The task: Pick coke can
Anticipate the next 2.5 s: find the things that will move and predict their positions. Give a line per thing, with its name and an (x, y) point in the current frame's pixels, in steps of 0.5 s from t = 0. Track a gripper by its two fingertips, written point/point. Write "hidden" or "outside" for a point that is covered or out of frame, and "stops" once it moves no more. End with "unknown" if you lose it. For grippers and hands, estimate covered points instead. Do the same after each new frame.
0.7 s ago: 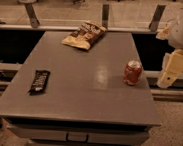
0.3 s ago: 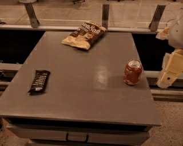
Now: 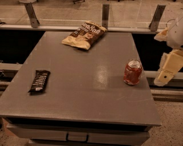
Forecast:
robot gripper: (156, 84)/(154, 38) (145, 83)/(145, 44) (137, 83)/(138, 48) (130, 83)/(132, 52) (127, 81)/(129, 58) (124, 78)/(125, 63)

